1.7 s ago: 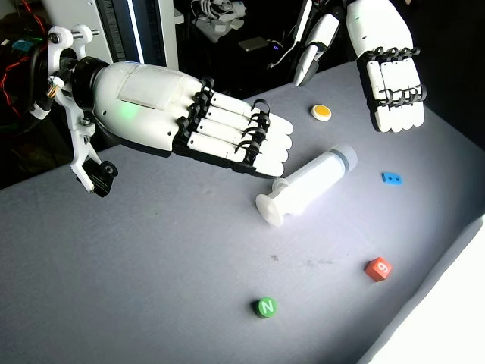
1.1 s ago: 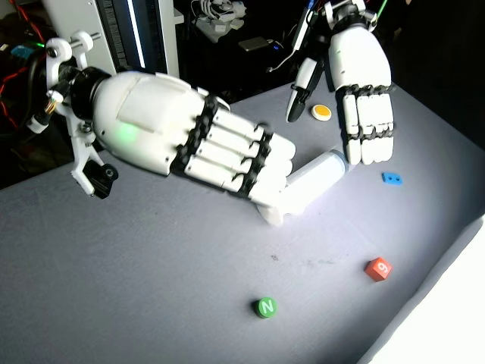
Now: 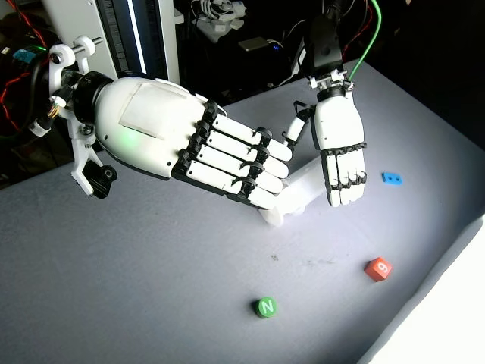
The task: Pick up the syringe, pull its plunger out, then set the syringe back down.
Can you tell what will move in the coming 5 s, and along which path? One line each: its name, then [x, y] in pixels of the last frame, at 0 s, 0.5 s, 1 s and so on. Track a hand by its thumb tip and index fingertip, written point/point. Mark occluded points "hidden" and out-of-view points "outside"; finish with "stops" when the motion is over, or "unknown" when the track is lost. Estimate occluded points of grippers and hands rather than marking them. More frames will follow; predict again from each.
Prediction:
large white plastic syringe: [307, 184] [307, 184] [304, 178] [305, 176] [312, 167] [318, 156] [320, 149] [321, 146] [321, 143] [322, 141] [323, 139]
left robot hand: [226, 116]/[290, 155] [226, 116]/[291, 155] [226, 116]/[291, 155] [226, 116]/[290, 156] [232, 104]/[299, 149] [241, 88]/[310, 148] [242, 92]/[311, 159] [237, 108]/[306, 175] [253, 122]/[316, 183] [269, 135]/[325, 191] [284, 148]/[335, 199]
right robot hand: [283, 158]/[335, 205] [286, 166]/[333, 210] [289, 164]/[319, 211] [291, 161]/[315, 199] [296, 153]/[316, 191] [303, 145]/[326, 185] [302, 142]/[331, 180] [296, 143]/[332, 177] [296, 139]/[332, 174] [296, 135]/[332, 171] [296, 131]/[333, 168]

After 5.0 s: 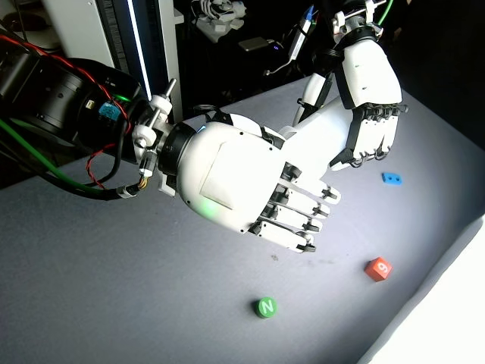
large white plastic syringe: [323, 139] [324, 139] [323, 138] [312, 138] [302, 142] [291, 146] [281, 151] [275, 156] [279, 158] [280, 162] [277, 167]
left robot hand: [284, 148]/[335, 199] [289, 153]/[318, 189] [287, 152]/[311, 185] [271, 153]/[296, 189] [253, 157]/[279, 196] [236, 161]/[262, 204] [222, 166]/[248, 213] [215, 171]/[239, 222] [229, 162]/[271, 303] [238, 127]/[286, 322] [232, 115]/[298, 271]
right robot hand: [296, 131]/[333, 168] [298, 133]/[334, 168] [297, 131]/[333, 168] [290, 128]/[327, 167] [290, 125]/[325, 166] [290, 122]/[324, 166] [291, 122]/[325, 165] [292, 123]/[327, 165] [297, 122]/[332, 163] [298, 124]/[333, 164] [294, 131]/[325, 168]

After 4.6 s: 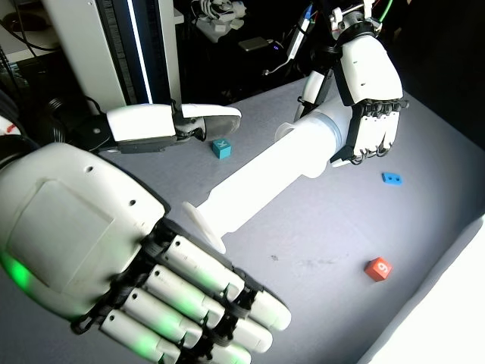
large white plastic syringe: [280, 163] [276, 168] [273, 175] [265, 184] [276, 201] [286, 214] [279, 206] [262, 196] stops
left robot hand: [239, 119]/[288, 322] [230, 114]/[301, 259] [230, 111]/[305, 239] [228, 116]/[299, 231] [228, 119]/[297, 231] [227, 121]/[293, 225] [227, 121]/[296, 225] [227, 115]/[296, 224] [228, 133]/[262, 205] [229, 151]/[229, 187] [229, 162]/[208, 176]
right robot hand: [298, 124]/[333, 165] [293, 133]/[324, 169] [287, 144]/[311, 177] [277, 153]/[300, 184] [266, 161]/[313, 198] [253, 155]/[326, 206] [252, 155]/[325, 206] [255, 150]/[333, 204] [265, 137]/[314, 169] [276, 124]/[295, 133] [283, 116]/[284, 112]

